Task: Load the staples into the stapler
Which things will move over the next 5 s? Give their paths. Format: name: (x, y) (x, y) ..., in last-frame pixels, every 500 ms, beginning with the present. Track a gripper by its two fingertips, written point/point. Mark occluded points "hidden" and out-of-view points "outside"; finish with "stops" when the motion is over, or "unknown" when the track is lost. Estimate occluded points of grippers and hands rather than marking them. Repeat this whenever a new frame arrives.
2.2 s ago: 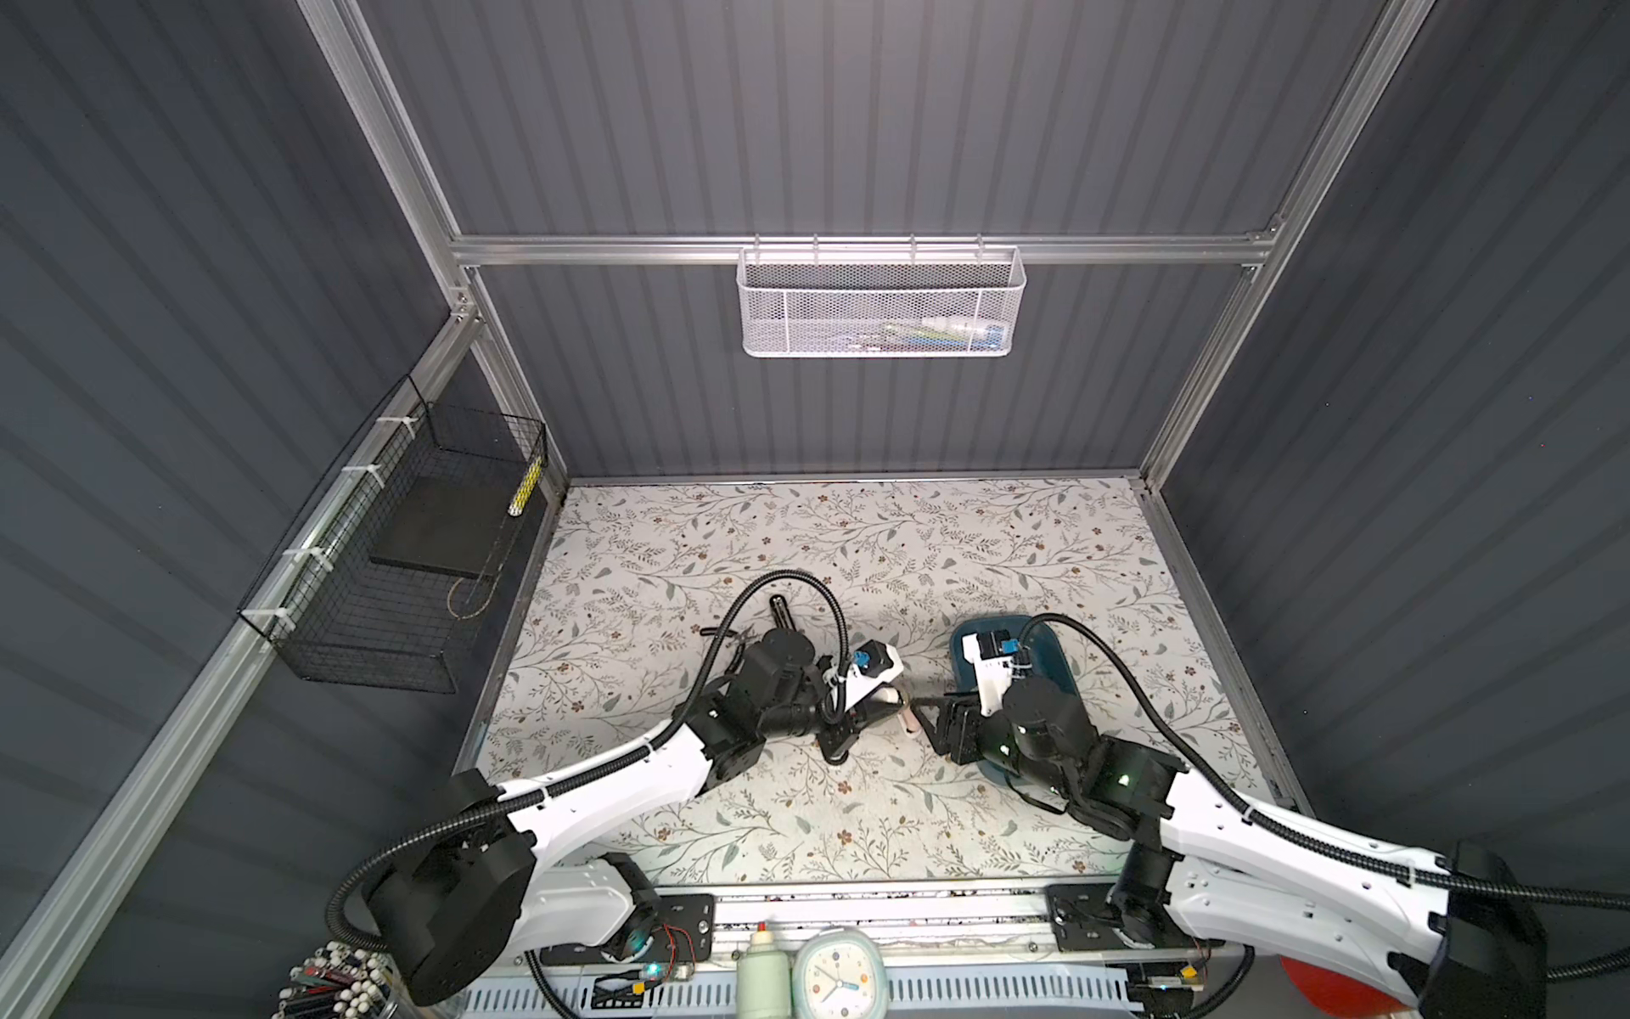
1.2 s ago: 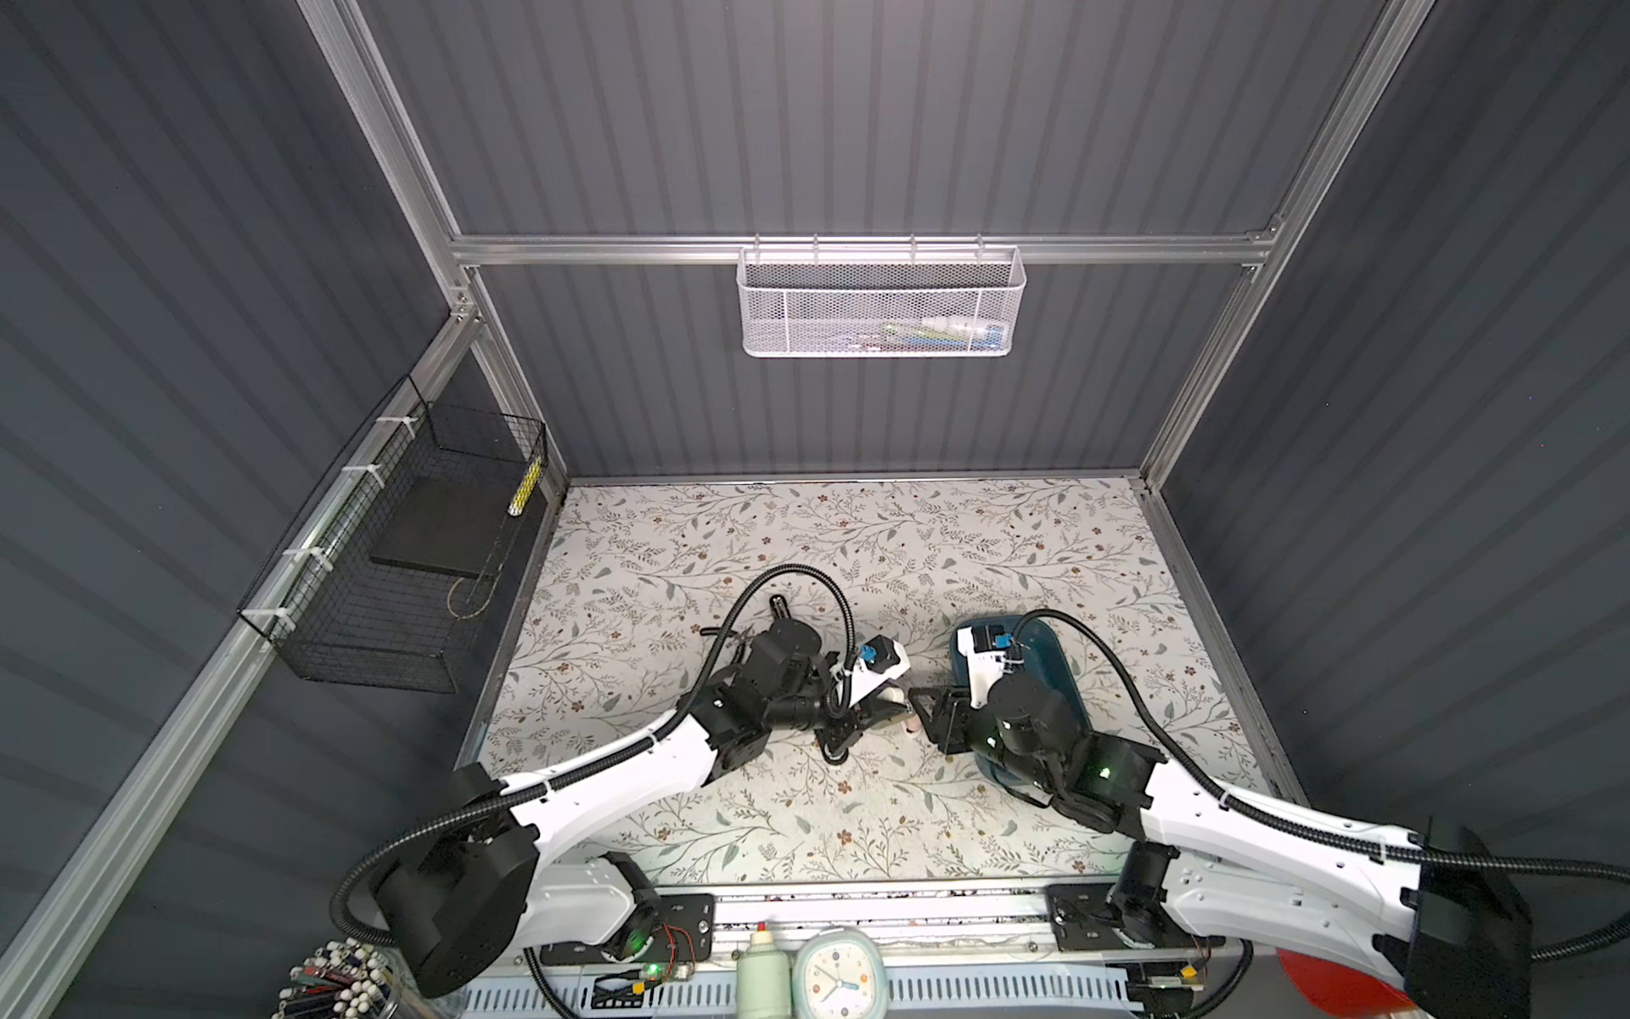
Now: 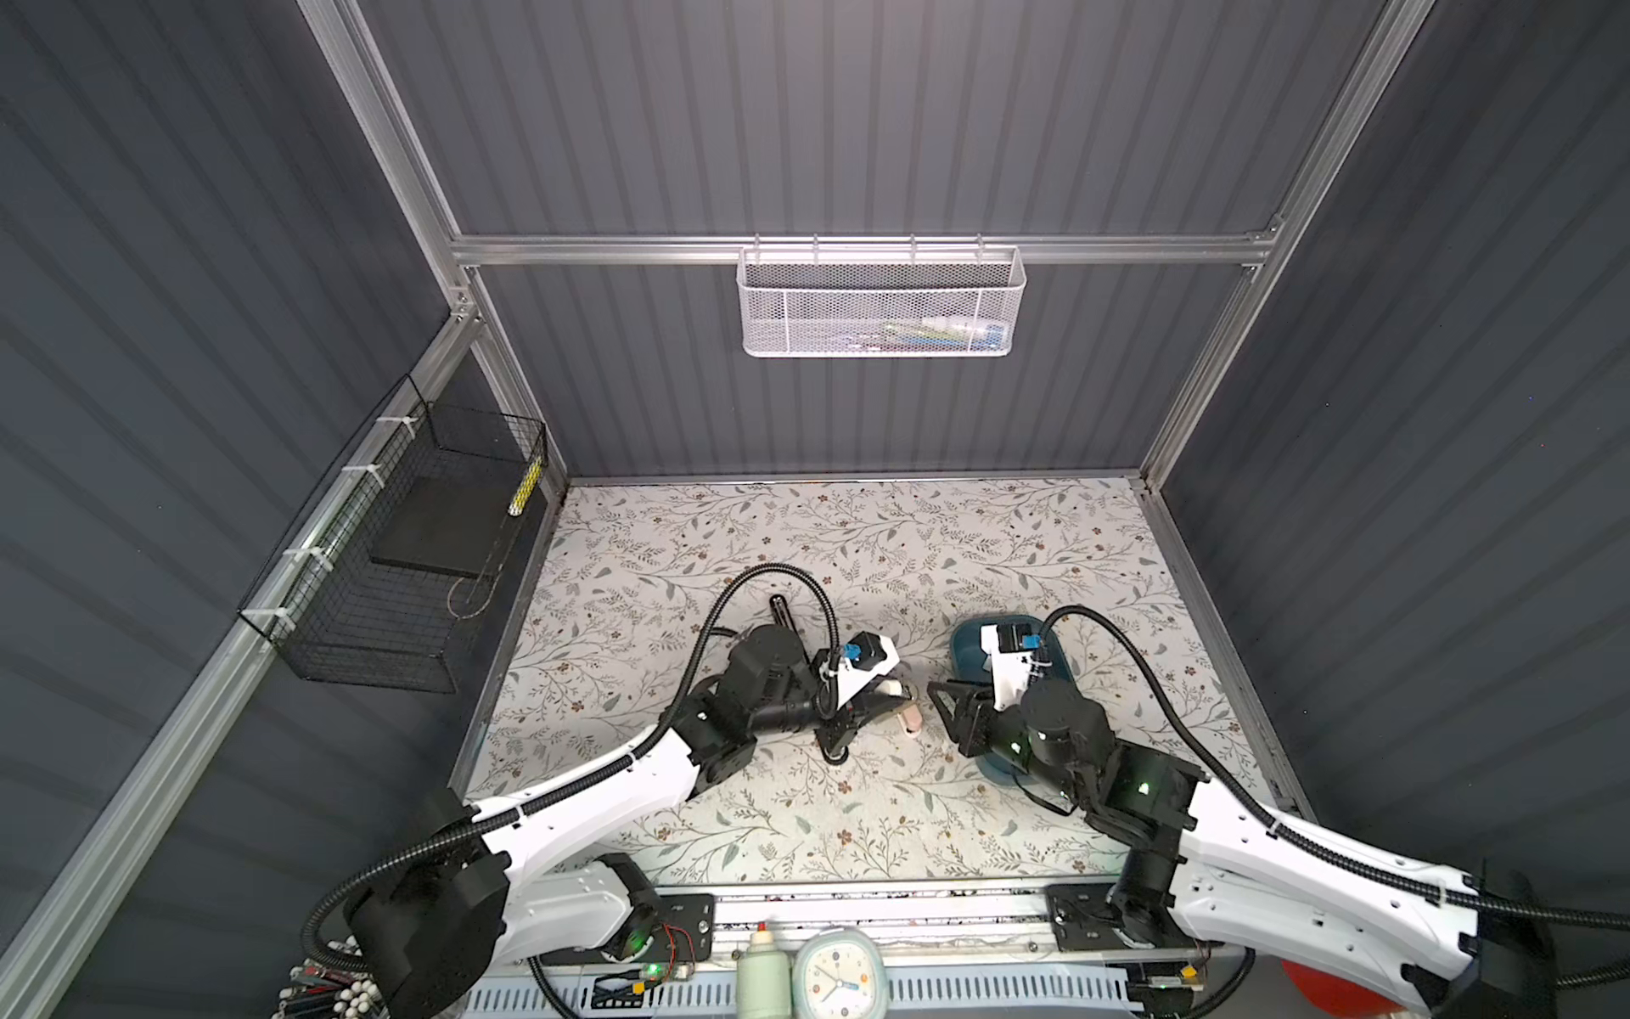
small beige stapler: (884, 688) (884, 688) (881, 691) (872, 694) (865, 687) (863, 680) (869, 694) (881, 718) (886, 733) stops
robot's left gripper: (896, 684)/(903, 700) (896, 685)/(903, 701) (893, 688)/(900, 705) (881, 693)/(889, 708) (877, 670)/(886, 686) (876, 672)/(885, 688) (877, 683)/(885, 700) (902, 713)/(905, 732) (908, 738)/(908, 758) stops
robot's right gripper: (929, 686)/(946, 684) (906, 689)/(918, 685) (902, 687)/(912, 685) (892, 696)/(901, 694) (863, 733)/(873, 729) (883, 727)/(904, 717) (892, 747)/(934, 705) (886, 776)/(920, 714) (881, 793)/(906, 727) (870, 784)/(889, 731) (869, 782)/(882, 738)

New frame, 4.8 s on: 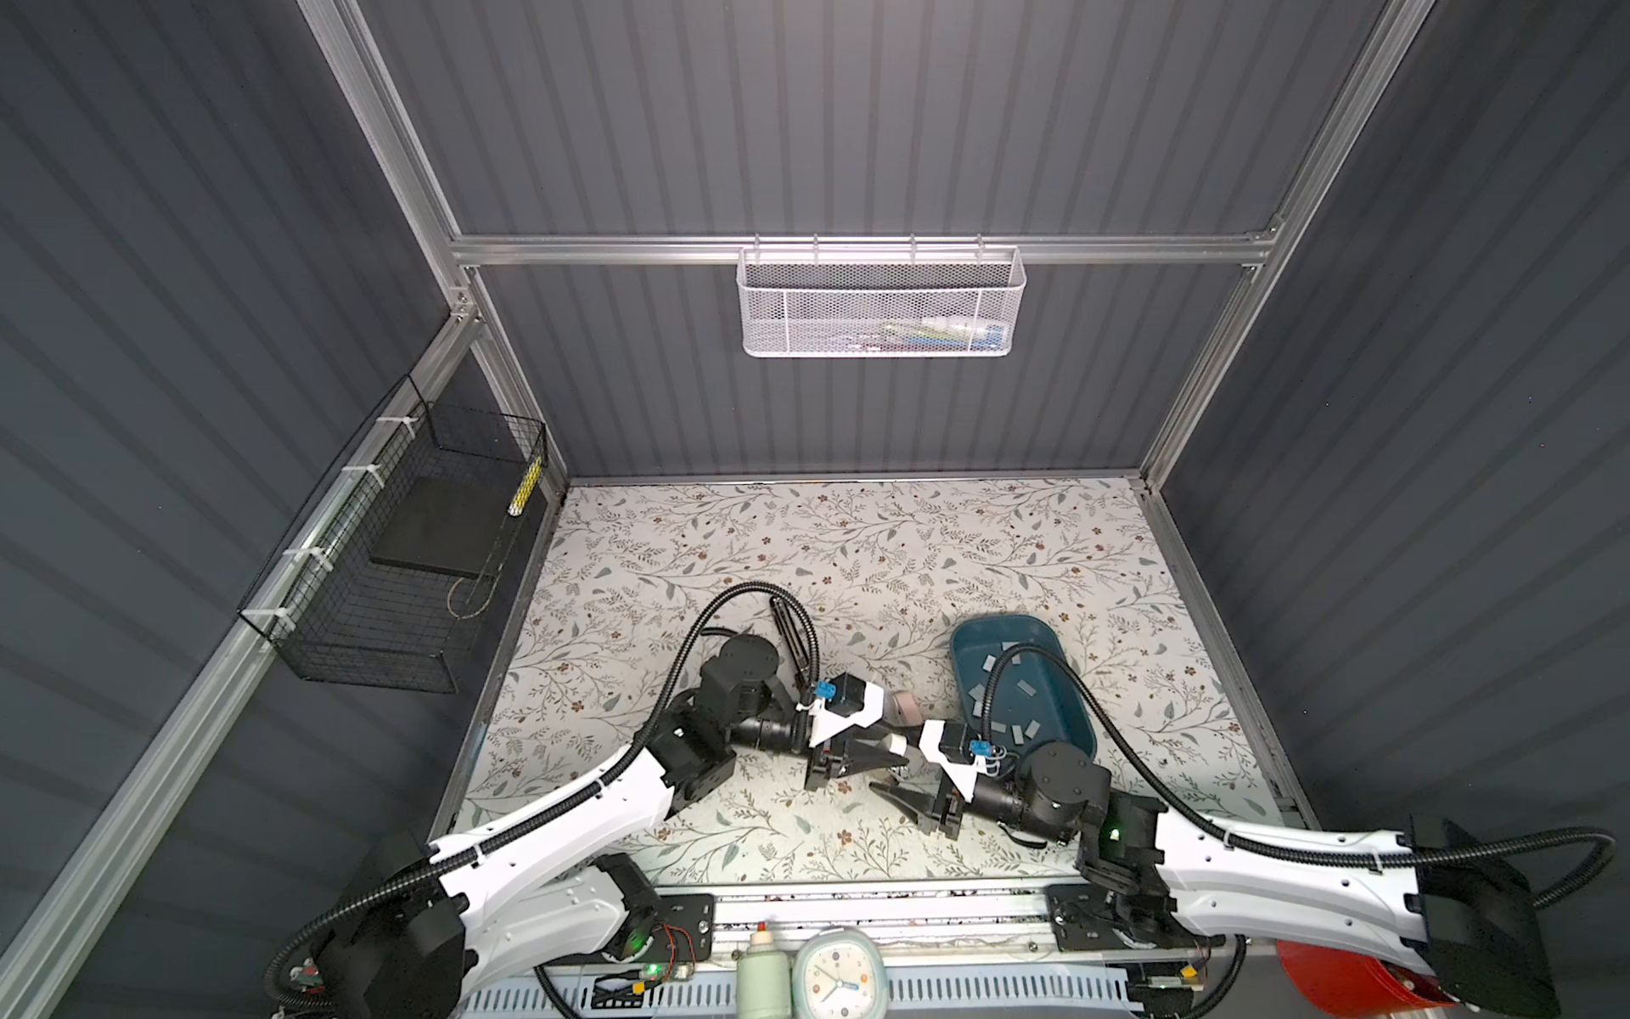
small beige stapler: (886, 741) (888, 737) (891, 720) (896, 685) hidden hidden hidden (868, 711) (868, 711) (868, 711) hidden
robot's left gripper: (908, 741)/(907, 762) (908, 741)/(907, 761) (863, 652)/(899, 719) (742, 612)/(812, 624) (736, 621)/(806, 632) (702, 617)/(774, 614) (699, 618)/(772, 617) (722, 618)/(794, 632) (784, 623)/(838, 660) (863, 627)/(884, 672) (895, 689)/(892, 734)
robot's right gripper: (871, 784)/(886, 733) (868, 771)/(876, 746) (881, 735)/(891, 719) (884, 707)/(900, 699) (861, 716)/(877, 710) (860, 711)/(876, 706) (853, 715)/(883, 708) (859, 693)/(903, 683) (969, 644)/(1027, 642) (1016, 655)/(1078, 660) (1012, 651)/(1075, 656)

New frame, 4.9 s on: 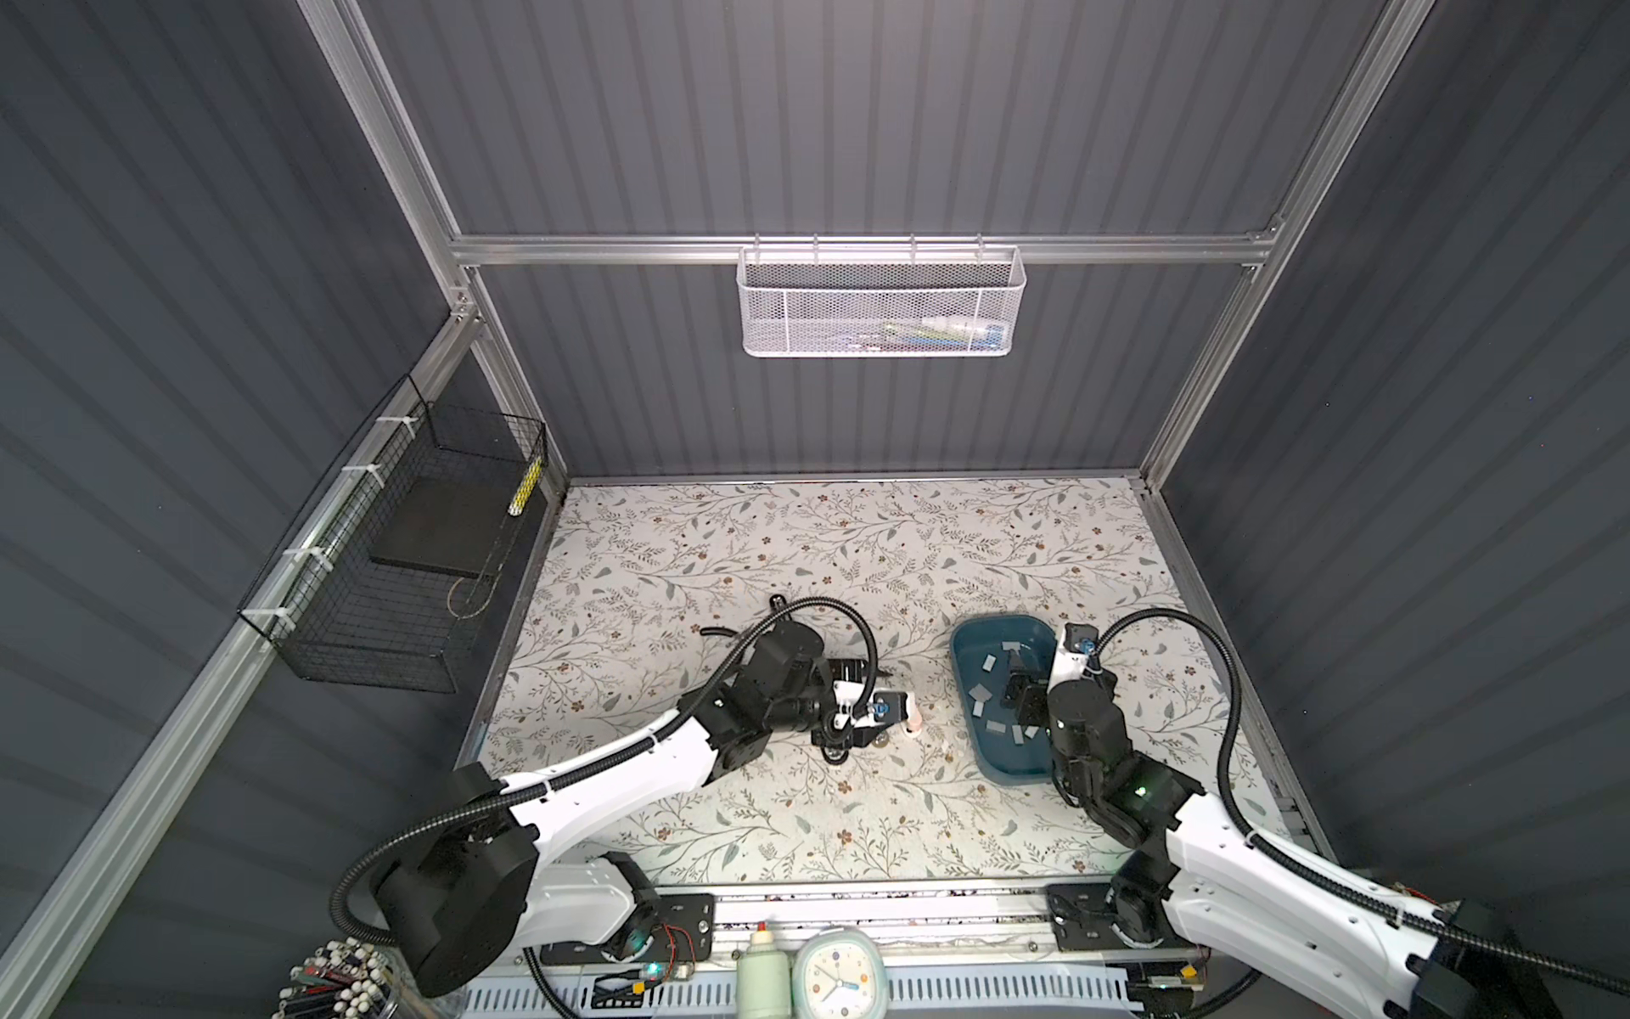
robot's left gripper: (890, 676)/(891, 722) (917, 702)/(902, 745) (919, 702)/(901, 738) (923, 704)/(903, 739) (924, 703)/(906, 736) (921, 712)/(913, 725) (918, 678)/(915, 696) (892, 717)/(895, 735) (899, 691)/(905, 709) stops
robot's right gripper: (1012, 652)/(1075, 657) (1010, 652)/(1074, 657) (1008, 651)/(1073, 655) (1006, 652)/(1071, 656) (1005, 652)/(1070, 655) (1003, 653)/(1069, 656) (1004, 654)/(1070, 656) (1001, 657)/(1066, 659) (952, 684)/(1001, 676) (900, 713)/(940, 699) (919, 698)/(951, 688)

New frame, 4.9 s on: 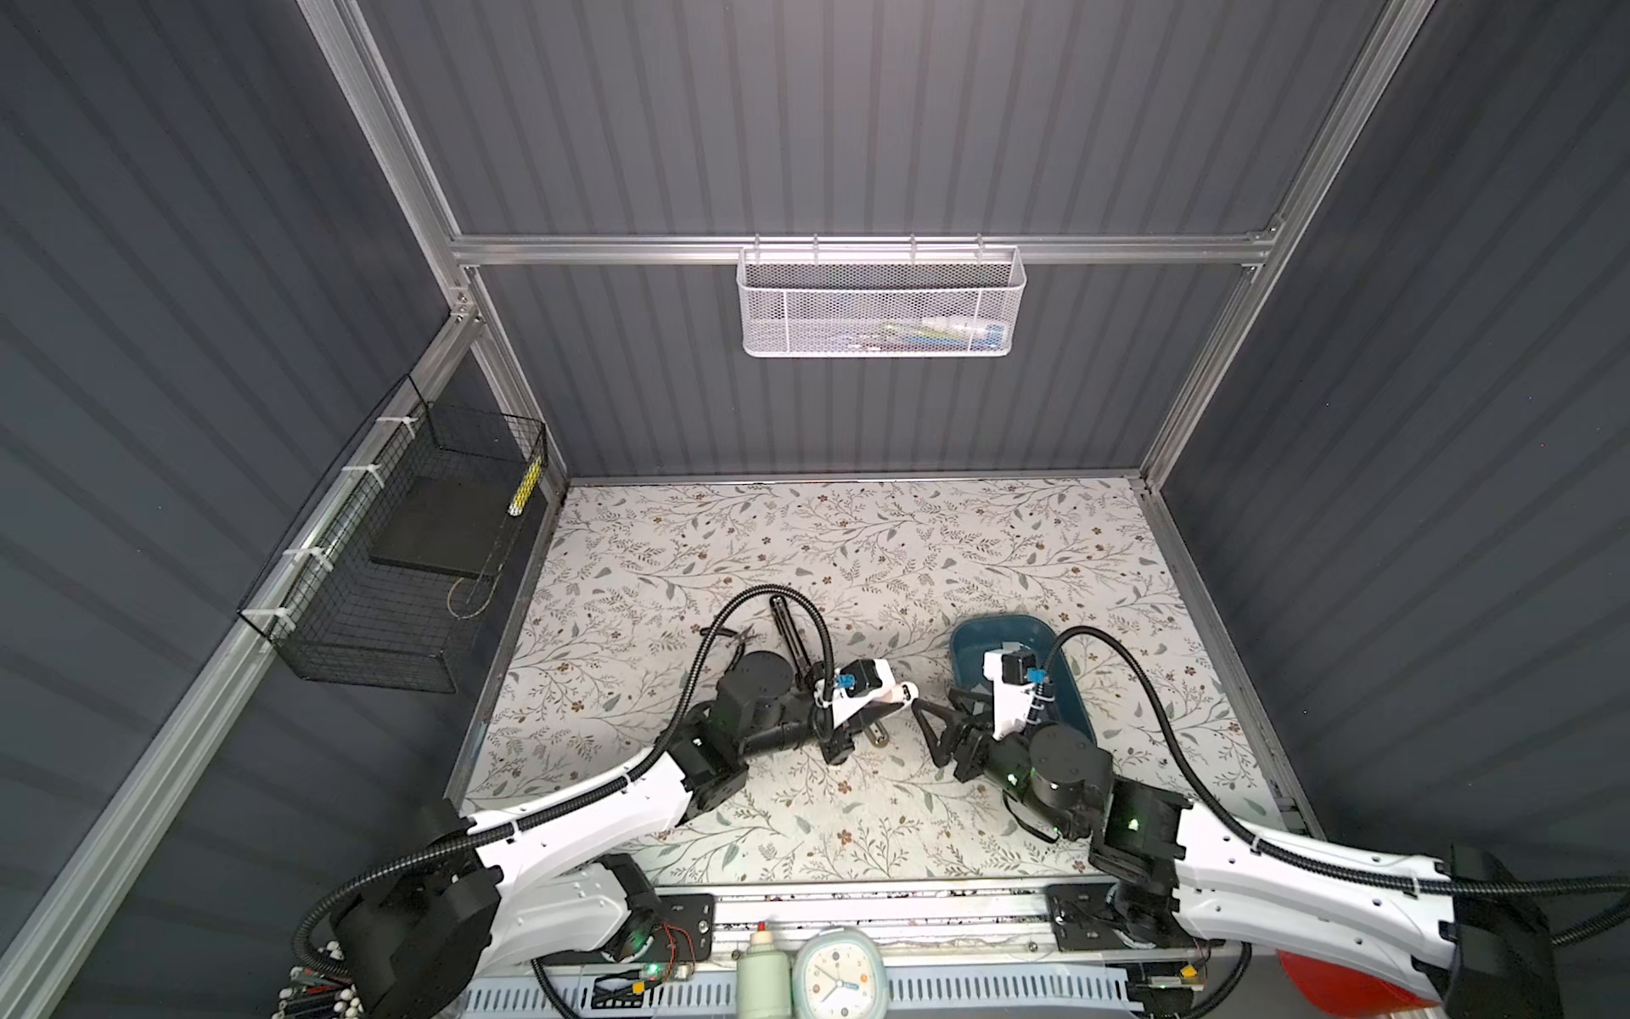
small pink stapler: (899, 693) (886, 703) (886, 706) (879, 701) (872, 696) (871, 700) (881, 717) (889, 735) stops
robot's left gripper: (894, 686)/(901, 704) (895, 696)/(901, 714) (893, 700)/(899, 718) (881, 701)/(889, 718) (876, 687)/(885, 704) (877, 689)/(885, 706) (894, 707)/(899, 726) (905, 728)/(907, 748) (908, 742)/(909, 763) stops
robot's right gripper: (914, 702)/(947, 692) (900, 688)/(936, 677) (896, 683)/(934, 675) (890, 686)/(927, 679) (892, 706)/(930, 699) (904, 700)/(955, 674) (901, 762)/(937, 700) (890, 792)/(914, 724) (879, 774)/(900, 714) (877, 770)/(895, 715) (868, 774)/(886, 721)

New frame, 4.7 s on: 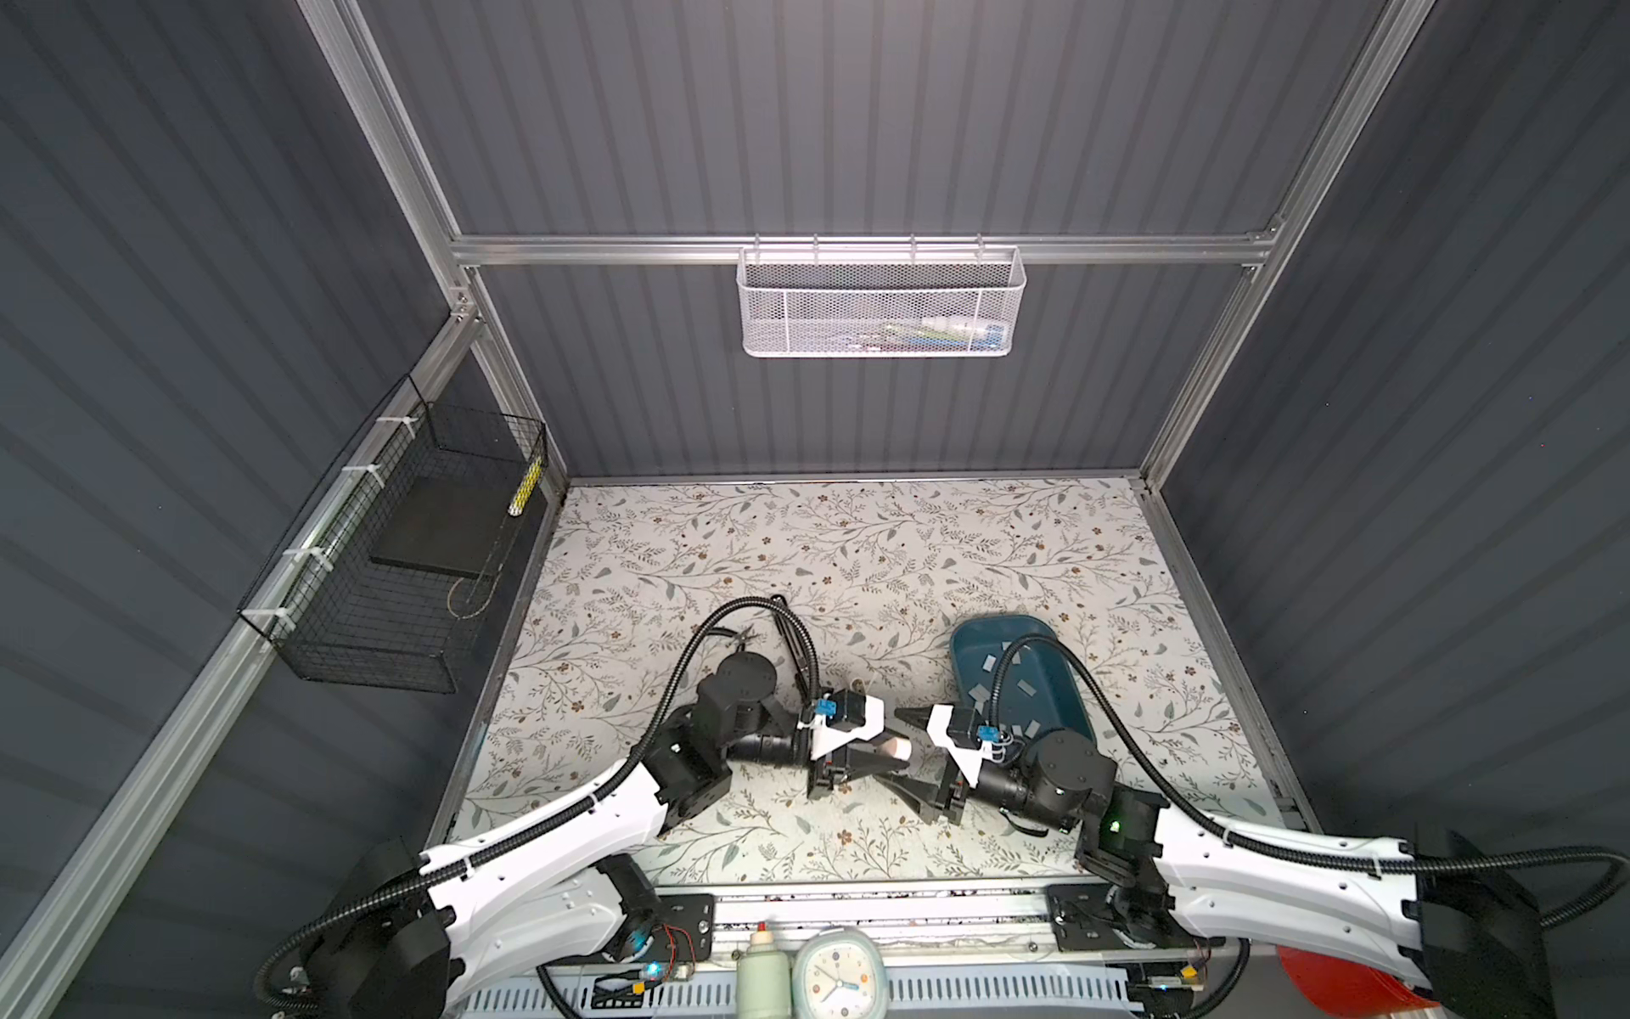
small pink stapler: (891, 746) (893, 741) (894, 735) (922, 704) (930, 678) hidden hidden hidden hidden (904, 706) (904, 706)
robot's left gripper: (907, 743)/(908, 764) (908, 740)/(909, 761) (908, 732)/(910, 753) (883, 672)/(907, 752) (766, 620)/(833, 642) (750, 626)/(819, 643) (750, 624)/(819, 643) (749, 624)/(818, 644) (743, 622)/(813, 642) (725, 623)/(796, 628) (722, 593)/(790, 562)
robot's right gripper: (874, 773)/(893, 715) (869, 771)/(882, 730) (871, 762)/(878, 739) (901, 711)/(915, 699) (912, 689)/(930, 685) (908, 722)/(925, 717) (902, 714)/(918, 710) (894, 714)/(911, 710) (885, 715)/(915, 707) (890, 686)/(930, 679) (998, 666)/(1037, 670)

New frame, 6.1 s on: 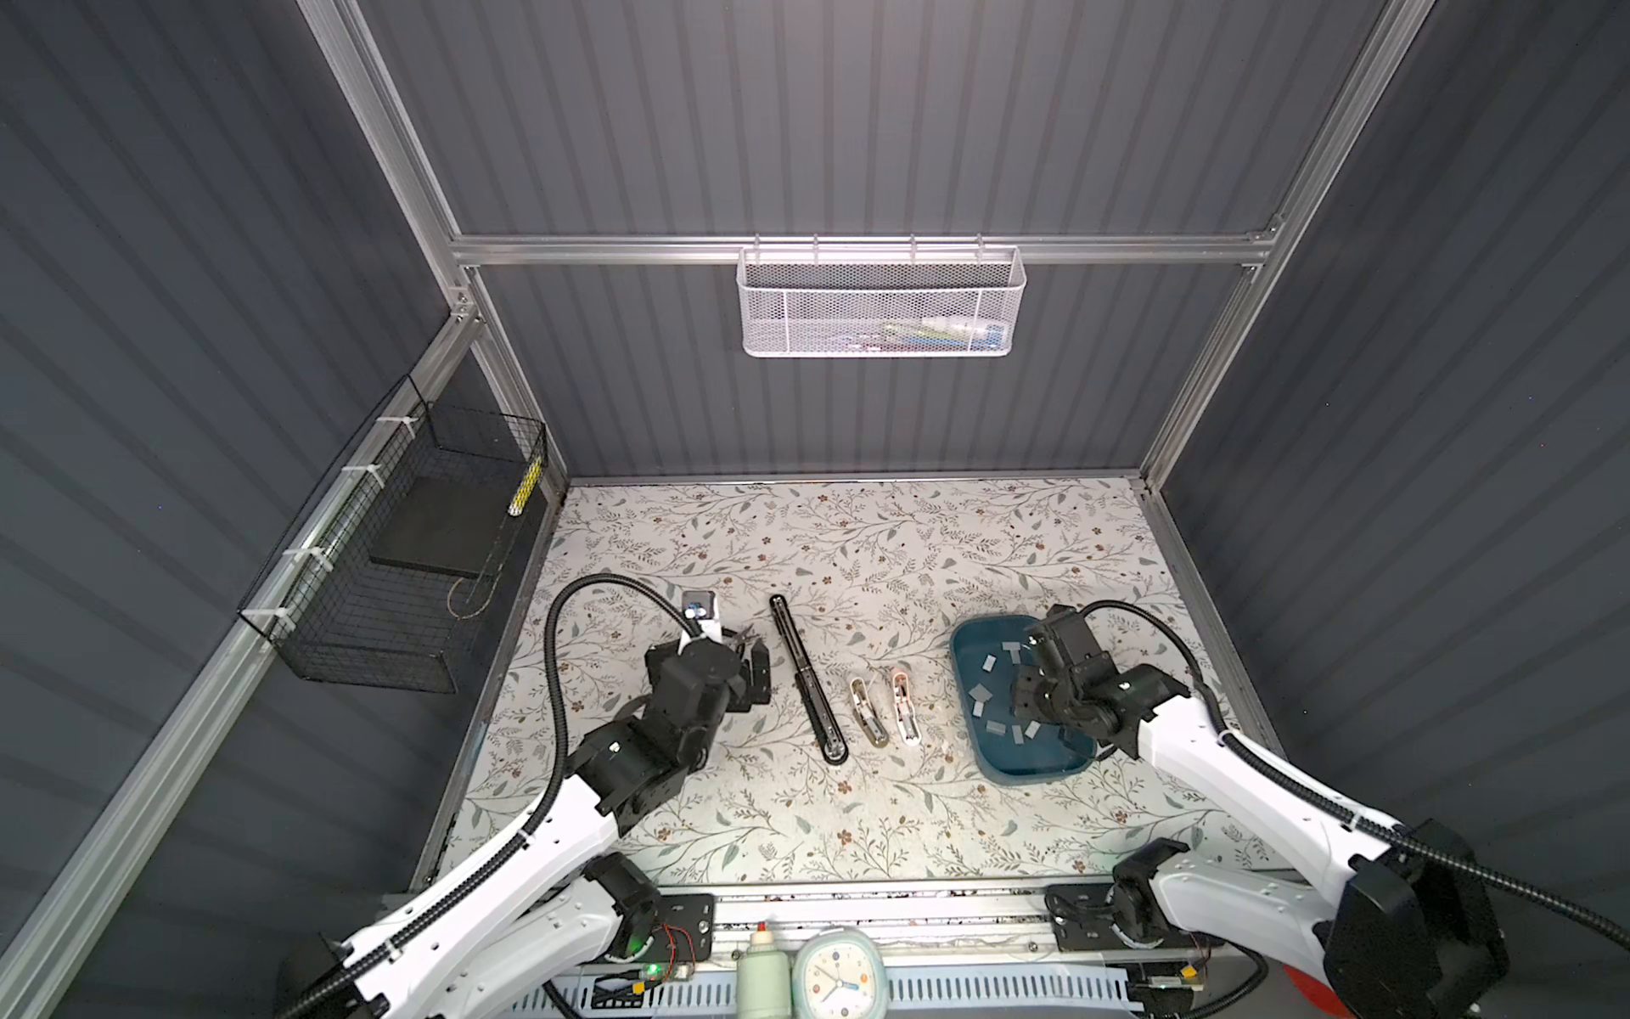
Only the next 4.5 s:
robot's right gripper: (1014, 689)/(1048, 696) (1005, 685)/(1038, 690) (1006, 673)/(1037, 680) (1003, 656)/(1031, 661) stops

